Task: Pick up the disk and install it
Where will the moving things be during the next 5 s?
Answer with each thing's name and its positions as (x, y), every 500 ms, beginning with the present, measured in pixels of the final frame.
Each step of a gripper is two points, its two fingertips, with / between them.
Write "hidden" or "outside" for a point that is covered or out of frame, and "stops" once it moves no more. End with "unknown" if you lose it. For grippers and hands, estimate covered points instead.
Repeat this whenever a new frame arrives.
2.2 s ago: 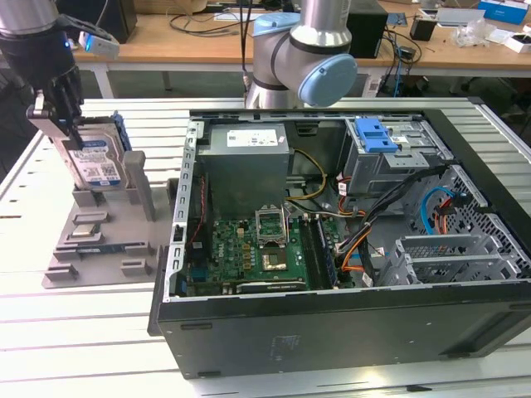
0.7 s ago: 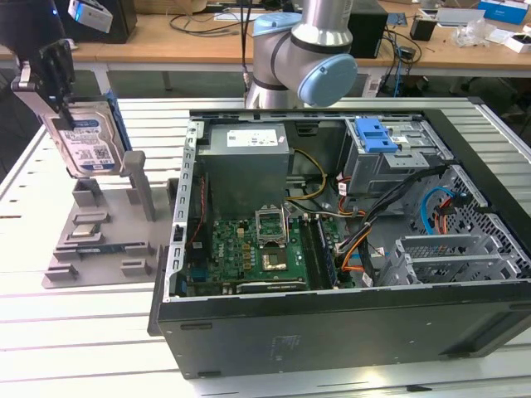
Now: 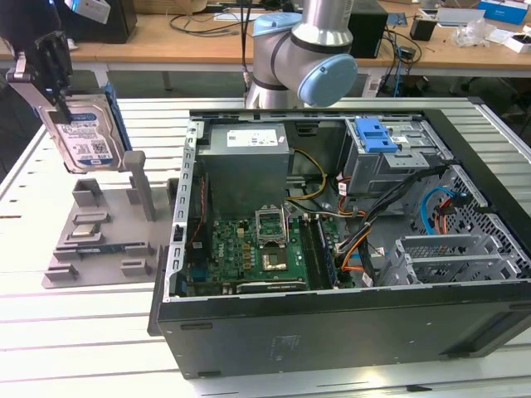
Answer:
hard disk in blue caddy: (85, 130) (83, 124) (81, 117) (78, 107) (74, 97) (71, 90) (67, 81) (63, 72) (61, 66) (58, 61) (56, 55)
black two-finger gripper: (61, 124)/(65, 116) (58, 117)/(62, 110) (54, 109)/(58, 102) (49, 99)/(54, 91) (44, 86)/(48, 78) (40, 78)/(44, 70) (35, 69)/(39, 62) (30, 59)/(35, 52) (27, 52)/(32, 46) (24, 48)/(29, 41) (21, 41)/(26, 35)

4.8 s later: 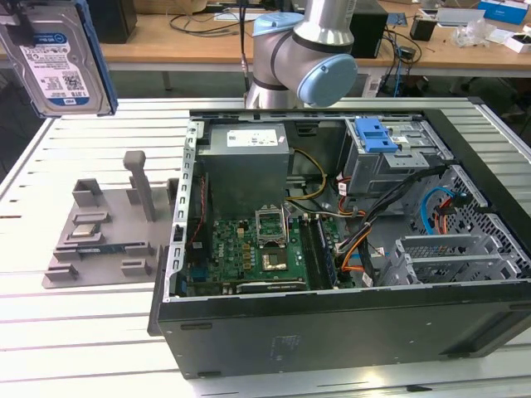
hard disk in blue caddy: (57, 58) (54, 50) (51, 41) (46, 32) (48, 32) (51, 32) (61, 32) (73, 32) (87, 32) (101, 33) (115, 33)
black two-finger gripper: (22, 45)/(27, 38) (18, 36)/(23, 30) (13, 26)/(19, 20) (8, 14)/(14, 8) (10, 14)/(16, 8) (15, 14)/(20, 8) (26, 15)/(31, 9) (40, 15)/(45, 9) (55, 15)/(60, 9) (71, 16)/(76, 10) (88, 16)/(92, 10)

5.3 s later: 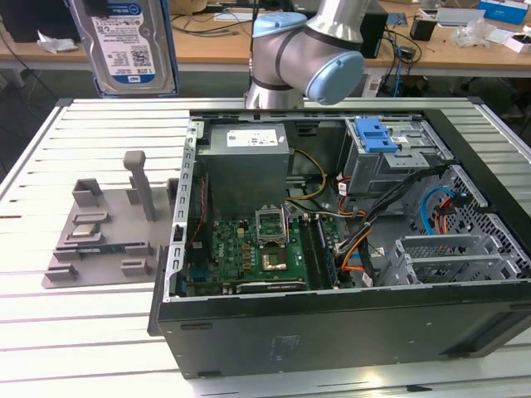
hard disk in blue caddy: (124, 33) (139, 33) (154, 33) (168, 33) (182, 34) (195, 34) (206, 34) (221, 35) (239, 37) (252, 39) (256, 41)
black two-finger gripper: (98, 16)/(101, 10) (115, 16)/(118, 10) (131, 17)/(134, 11) (147, 17)/(149, 11) (162, 17)/(164, 11) (176, 17)/(178, 11) (188, 17)/(190, 11) (204, 18)/(205, 12) (223, 20)/(224, 15) (237, 23)/(237, 17) (241, 25)/(241, 19)

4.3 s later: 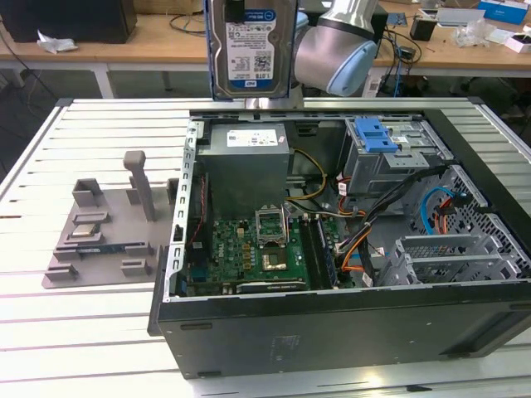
hard disk in blue caddy: (251, 38) (255, 40) (259, 43) (263, 45) (267, 47) (272, 50) (275, 52) (278, 54) (281, 57) (285, 60) (288, 62)
black two-finger gripper: (235, 22)/(236, 16) (239, 24)/(240, 18) (244, 27)/(244, 20) (248, 29)/(248, 23) (252, 31)/(252, 25) (256, 35)/(256, 28) (260, 37)/(260, 31) (263, 40)/(263, 33) (266, 42)/(266, 36) (269, 45)/(269, 38) (272, 48)/(272, 41)

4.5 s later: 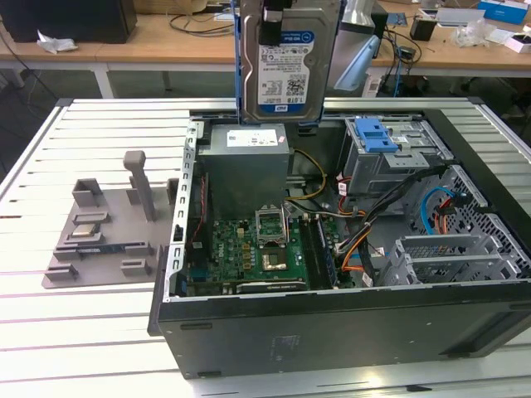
hard disk in blue caddy: (285, 60) (288, 62) (291, 65) (294, 67) (298, 70) (300, 72) (302, 75) (305, 78) (308, 81) (311, 85) (314, 90)
black two-finger gripper: (269, 45)/(269, 38) (272, 48)/(272, 41) (275, 50)/(275, 43) (278, 53)/(278, 46) (282, 56)/(281, 49) (284, 59)/(283, 52) (286, 62)/(286, 54) (289, 64)/(288, 57) (292, 68)/(291, 60) (295, 72)/(294, 64) (298, 77)/(297, 68)

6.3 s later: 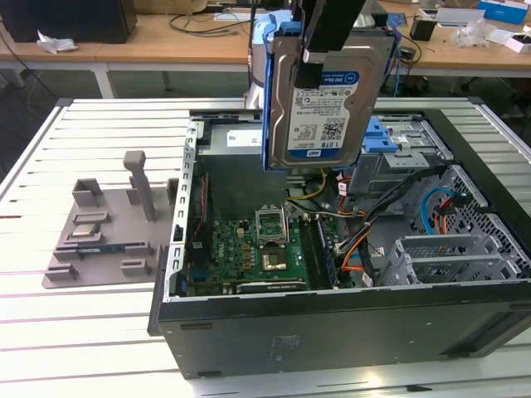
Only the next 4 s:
hard disk in blue caddy: (323, 100) (327, 108) (332, 117) (338, 127) (345, 136) (351, 145) (359, 156) (371, 162) (378, 164)
black two-finger gripper: (306, 88)/(304, 79) (310, 96)/(308, 86) (314, 105)/(312, 95) (319, 116)/(317, 105) (326, 126)/(323, 115) (333, 137)/(330, 125) (341, 149)/(338, 136) (354, 156)/(350, 143) (362, 158)/(358, 145)

